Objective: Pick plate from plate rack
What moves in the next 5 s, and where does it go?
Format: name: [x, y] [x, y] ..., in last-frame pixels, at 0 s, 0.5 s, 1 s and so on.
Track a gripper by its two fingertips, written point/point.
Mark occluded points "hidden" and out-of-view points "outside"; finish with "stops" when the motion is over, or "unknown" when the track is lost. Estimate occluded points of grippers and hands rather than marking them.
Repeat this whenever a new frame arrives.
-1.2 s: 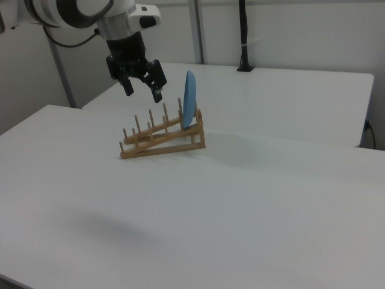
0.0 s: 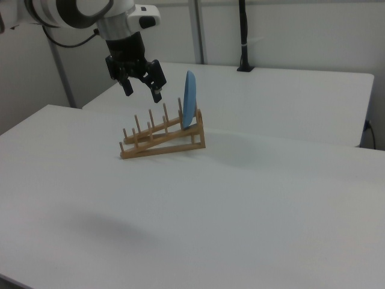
blue plate: [189, 99] [189, 99] [189, 99] [189, 99] [189, 99] [188, 99] [186, 98] [185, 88] [184, 72] [161, 95] [133, 127]
gripper: [158, 101]/[132, 95] [162, 100]/[132, 99] [189, 91]/[161, 90] [194, 88]/[175, 80] [197, 87]/[180, 79] [196, 90]/[181, 88] [192, 94]/[186, 94] [191, 96]/[189, 96] [189, 78]/[188, 78] [169, 73]/[168, 72] [121, 114]/[119, 114]

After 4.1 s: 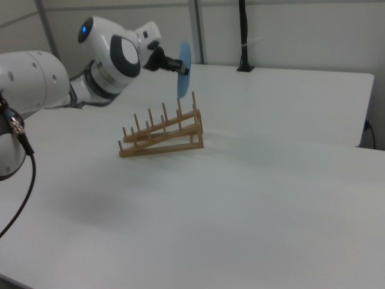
blue plate: [184, 69] [156, 101] [127, 133] [99, 165] [105, 182] [113, 197] stops
gripper: [188, 72]/[186, 72] [159, 80]/[158, 79] [116, 121]/[114, 120] [123, 160]/[120, 159] [133, 184]/[131, 183] [145, 197]/[137, 194] [157, 178]/[133, 167] [143, 131]/[121, 119] [136, 116]/[115, 104] [156, 110]/[132, 101] [149, 112]/[124, 104]

